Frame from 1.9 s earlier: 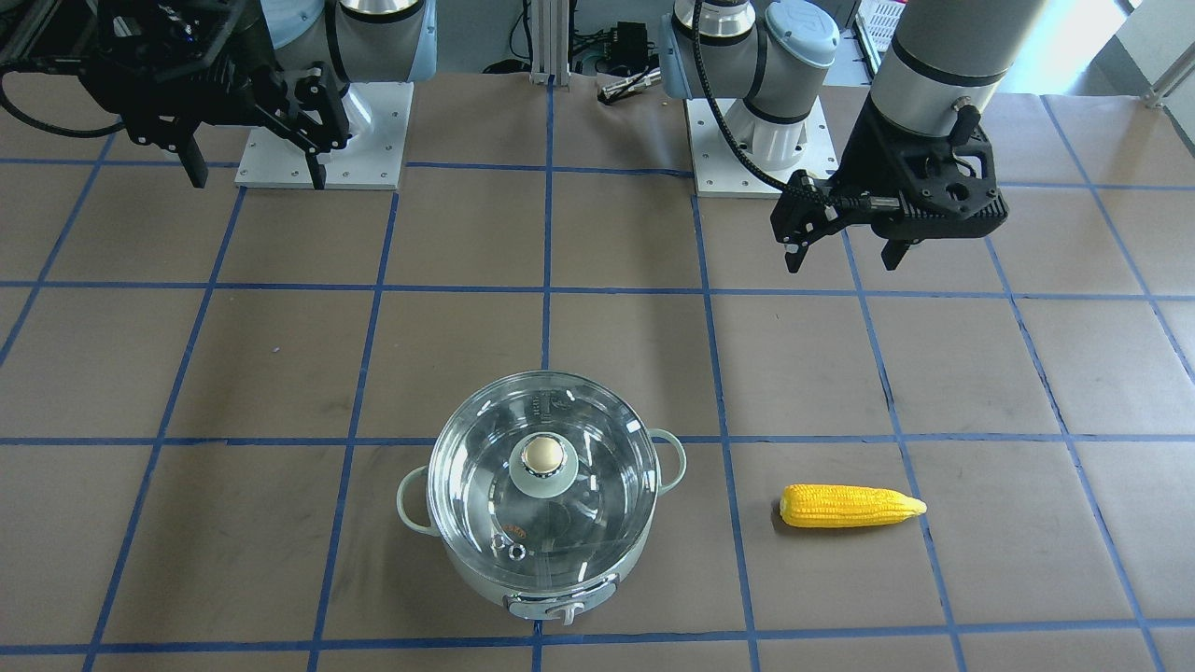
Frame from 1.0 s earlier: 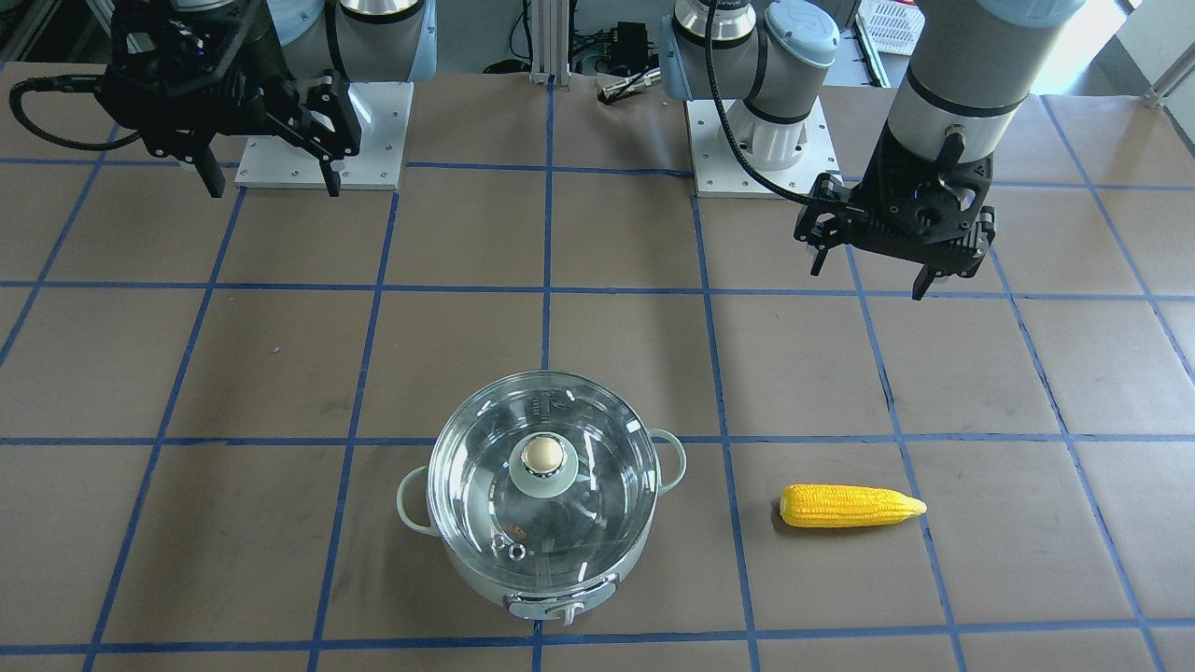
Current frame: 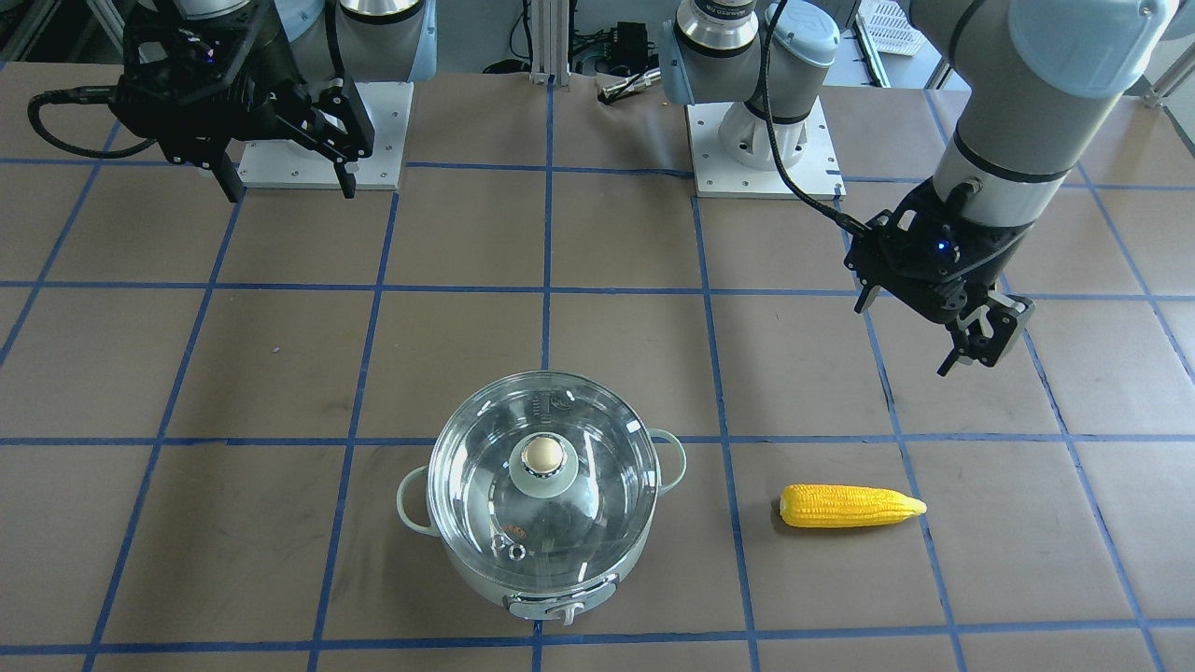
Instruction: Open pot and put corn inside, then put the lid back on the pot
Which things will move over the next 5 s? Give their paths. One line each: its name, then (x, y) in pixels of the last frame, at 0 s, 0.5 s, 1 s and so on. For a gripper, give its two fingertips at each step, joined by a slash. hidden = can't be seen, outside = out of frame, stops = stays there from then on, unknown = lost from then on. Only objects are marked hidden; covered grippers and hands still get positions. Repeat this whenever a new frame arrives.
yellow corn cob: (850, 506) (850, 506) (850, 506) (850, 506) (851, 505) (869, 501) (887, 496) (886, 486) (876, 473) (859, 472) (849, 472)
robot's left gripper: (931, 415)/(871, 348) (918, 489)/(875, 418) (897, 532)/(865, 460) (874, 537)/(849, 468) (865, 537)/(842, 469) (860, 528)/(844, 481) (897, 514)/(882, 481) (906, 495)/(893, 469) (882, 491)/(870, 464) (861, 491)/(851, 465) (856, 492)/(847, 465)
robot's right gripper: (349, 197)/(243, 199) (349, 197)/(244, 199) (349, 197)/(243, 199) (348, 197)/(242, 199) (351, 202)/(246, 205) (346, 208)/(241, 209) (342, 245)/(232, 247) (398, 351)/(288, 350) (523, 436)/(426, 431) (570, 465)/(481, 462) (572, 474)/(490, 473)

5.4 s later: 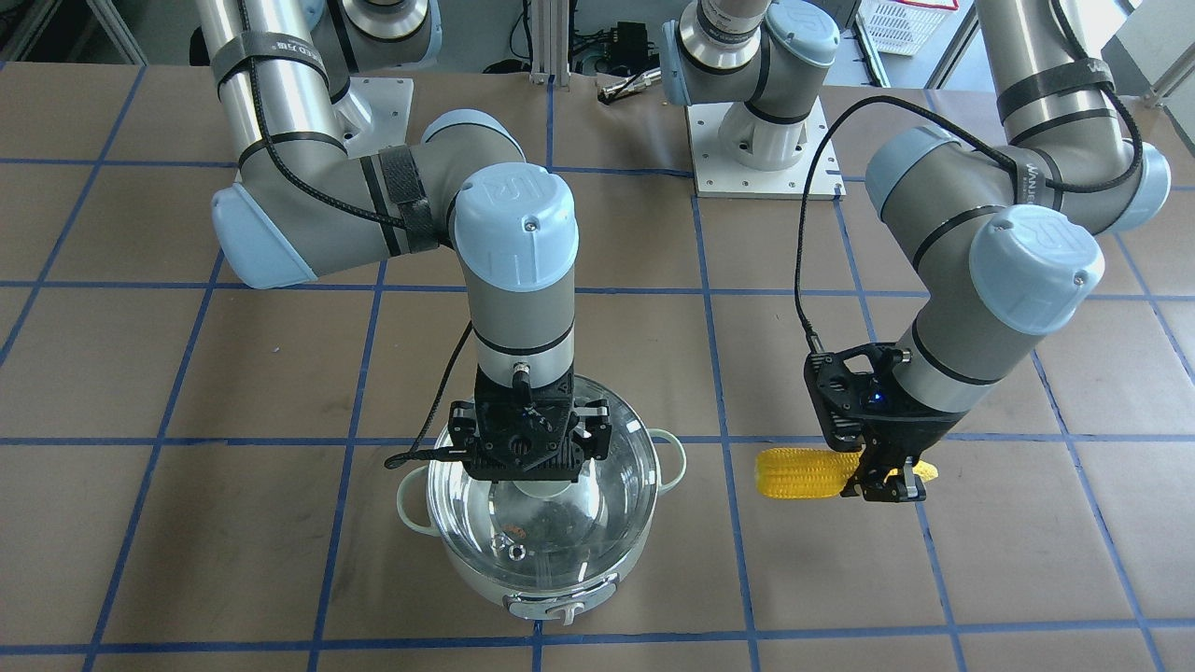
yellow corn cob: (842, 472) (828, 469) (815, 465) (761, 451) (694, 436) (598, 448) (554, 459) (544, 471) (542, 484) (540, 495) (540, 495)
glass pot lid with knob: (543, 478) (543, 478) (543, 478) (454, 394) (351, 297) (312, 250) (297, 234) (295, 235) (294, 235) (308, 248) (370, 302)
robot's left gripper: (846, 492)/(836, 466) (829, 490)/(820, 464) (815, 486)/(807, 459) (804, 477)/(796, 451) (699, 456)/(692, 430) (598, 465)/(589, 440) (557, 480)/(548, 456) (556, 488)/(545, 460) (569, 495)/(535, 434) (645, 469)/(587, 407) (760, 445)/(675, 396)
robot's right gripper: (570, 479)/(495, 478) (559, 482)/(511, 481) (565, 478)/(519, 479) (526, 422)/(476, 425) (356, 273)/(299, 277) (319, 220)/(260, 223) stops

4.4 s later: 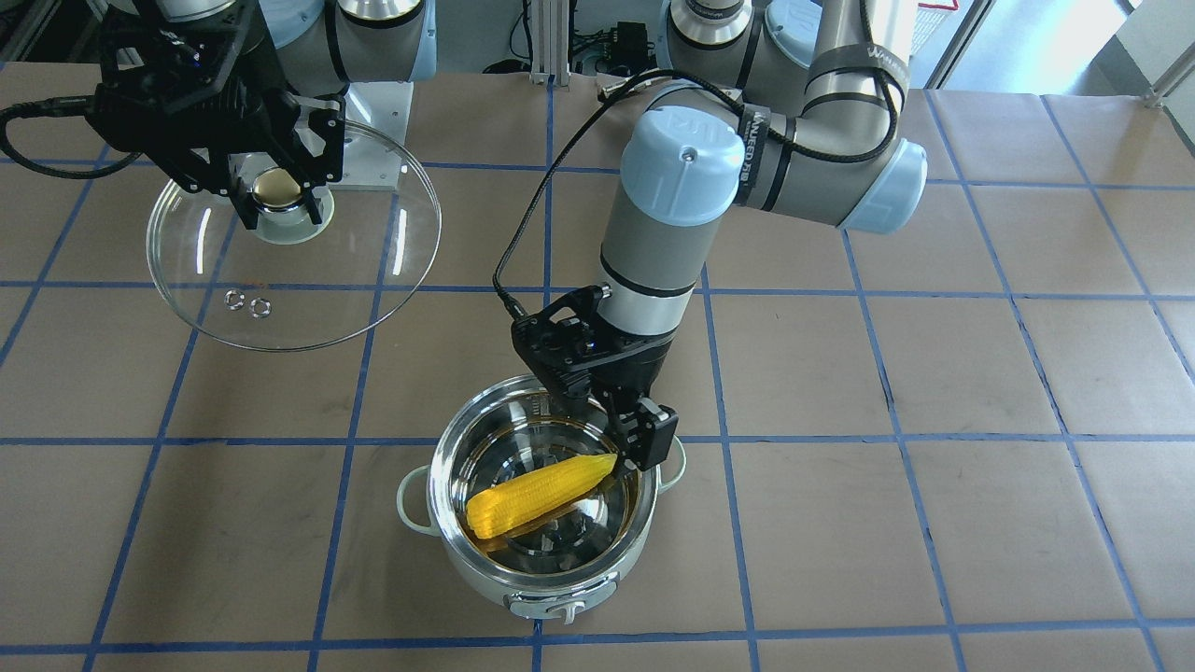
glass pot lid with knob: (293, 235) (355, 289) (417, 343) (481, 396) (554, 443) (552, 455) (548, 466) (545, 476) stops
robot's left gripper: (614, 475)/(563, 413) (743, 453)/(662, 400) (804, 390)/(711, 363) (830, 294)/(735, 285) (853, 262)/(758, 261) (850, 261)/(756, 262) (835, 260)/(743, 258) (827, 253)/(737, 250) (848, 256)/(759, 255) stops
robot's right gripper: (315, 219)/(257, 222) (315, 219)/(257, 222) (334, 271)/(275, 276) (508, 384)/(457, 389) (577, 431)/(530, 434) (583, 451)/(537, 455) (573, 467)/(528, 470) (569, 473)/(524, 476) (562, 479)/(517, 481) stops

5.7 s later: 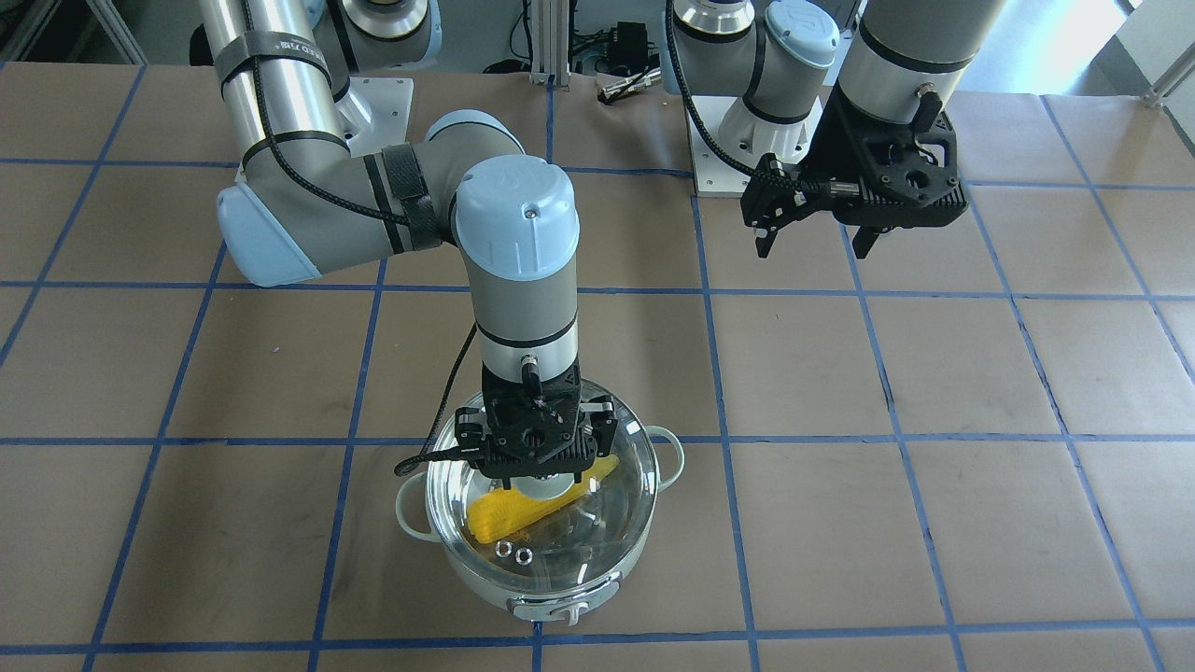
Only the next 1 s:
robot's right gripper: (579, 474)/(497, 480) (503, 389)/(405, 391) (358, 237)/(256, 230)

